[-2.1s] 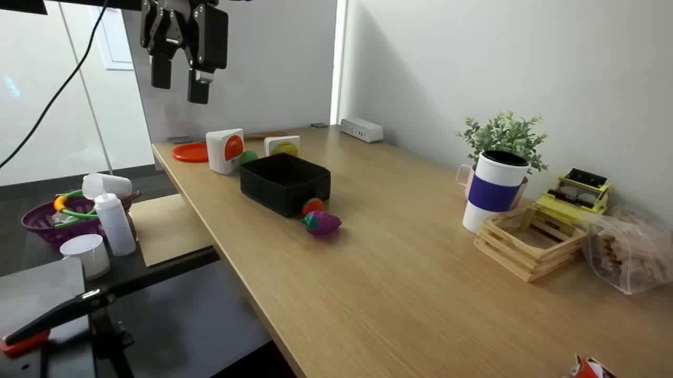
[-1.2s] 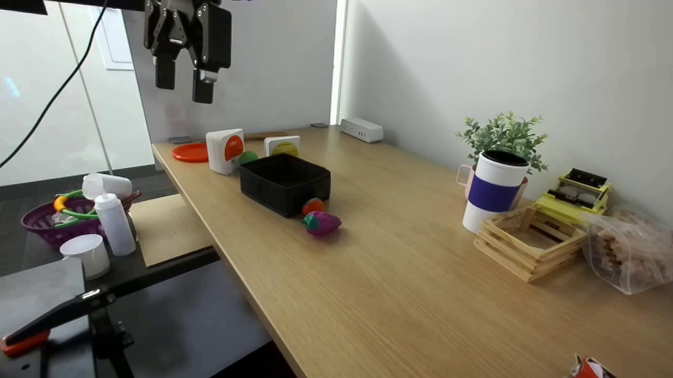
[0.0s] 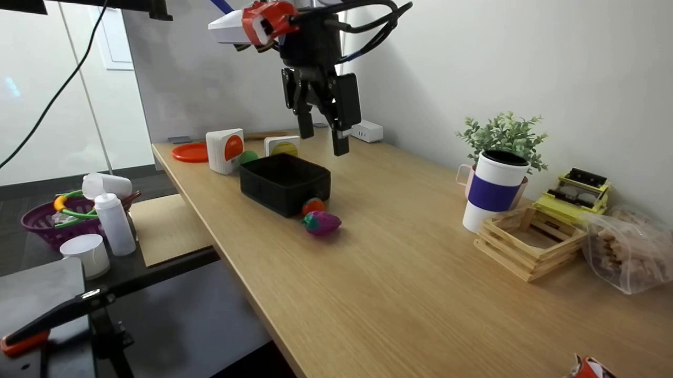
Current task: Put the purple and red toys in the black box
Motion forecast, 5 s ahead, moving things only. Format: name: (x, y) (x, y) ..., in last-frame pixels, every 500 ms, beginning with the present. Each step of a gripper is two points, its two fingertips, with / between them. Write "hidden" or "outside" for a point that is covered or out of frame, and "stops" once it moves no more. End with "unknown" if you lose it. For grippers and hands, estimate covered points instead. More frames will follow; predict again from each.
gripper: (342, 151)/(309, 137) (346, 147)/(314, 132) (351, 158)/(325, 138) (349, 196)/(328, 171) (352, 203)/(330, 179) (348, 204)/(328, 179) (342, 212)/(322, 187) (338, 226)/(321, 200) (341, 230)/(324, 205) (342, 234)/(325, 208) (338, 232)/(328, 216)

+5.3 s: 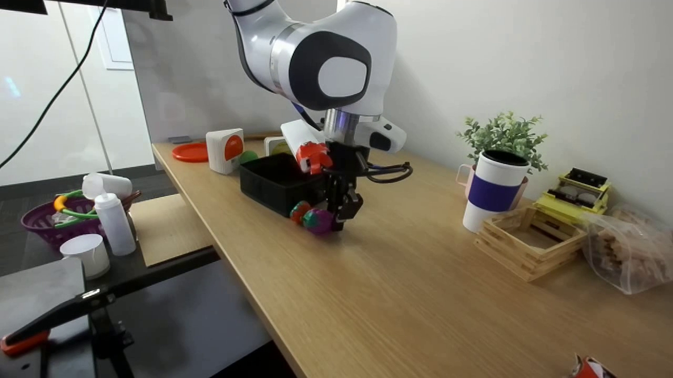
purple toy fruit: (321, 220) (334, 199) (348, 177) (337, 160) (322, 149) (308, 157) (303, 173) (300, 183) (302, 186) stops
gripper: (337, 229)/(331, 220) (345, 222)/(339, 213) (367, 182)/(360, 175) (364, 153)/(355, 148) (341, 150)/(332, 145) (322, 157)/(313, 153) (317, 177)/(308, 172) (317, 189)/(306, 182) (326, 186)/(302, 172) (329, 180)/(304, 166) (333, 167)/(307, 154)

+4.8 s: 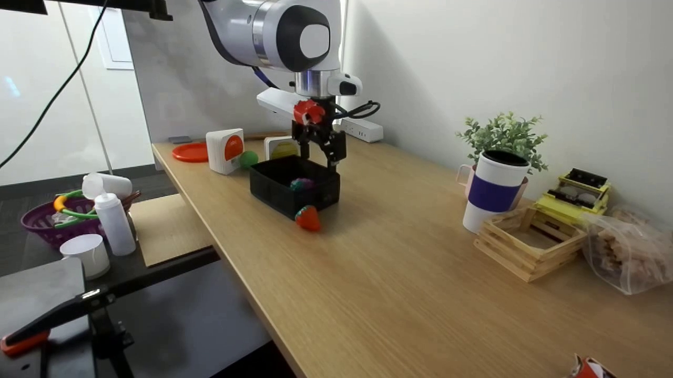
gripper: (331, 173)/(306, 159) (328, 165)/(300, 152) (310, 174)/(275, 159) (306, 192)/(262, 175) (327, 193)/(284, 182) (335, 206)/(291, 196) (331, 218)/(283, 210) (330, 221)/(282, 214) (331, 217)/(284, 212) (326, 204)/(282, 198) (325, 207)/(281, 201)

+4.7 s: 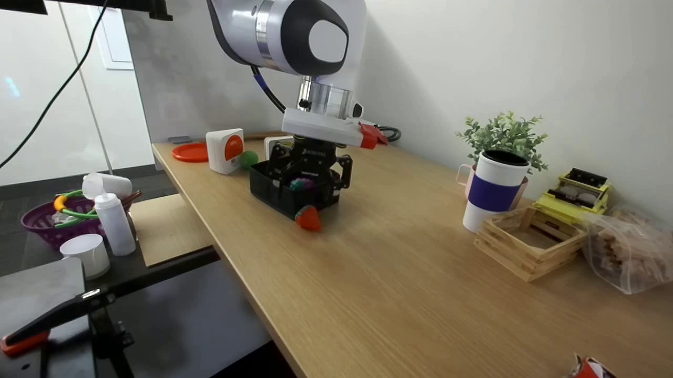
red toy strawberry: (308, 218) (308, 218) (308, 218) (308, 218) (304, 219) (306, 218) (312, 204) (315, 184) (310, 170) (306, 156) (300, 148)
gripper: (326, 204)/(282, 199) (323, 213)/(279, 207) (322, 223)/(279, 215) (321, 224)/(280, 216) (313, 224)/(292, 220) (313, 224)/(292, 220) (324, 212)/(301, 209) (328, 188)/(305, 187) (328, 178)/(305, 177) (321, 160)/(300, 159) (309, 152)/(290, 150)

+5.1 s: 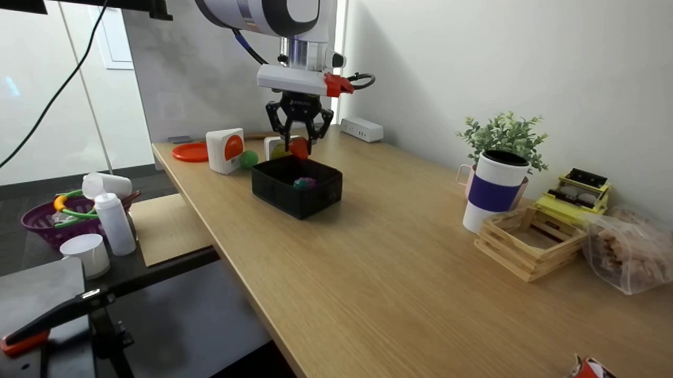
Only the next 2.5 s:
red toy strawberry: (299, 148) (297, 169) (297, 181) (298, 181) (302, 181) (305, 181)
gripper: (308, 152)/(290, 150) (304, 172)/(286, 167) (305, 186)/(288, 180) (308, 185)/(288, 177) (316, 180)/(282, 168) (317, 158)/(283, 147)

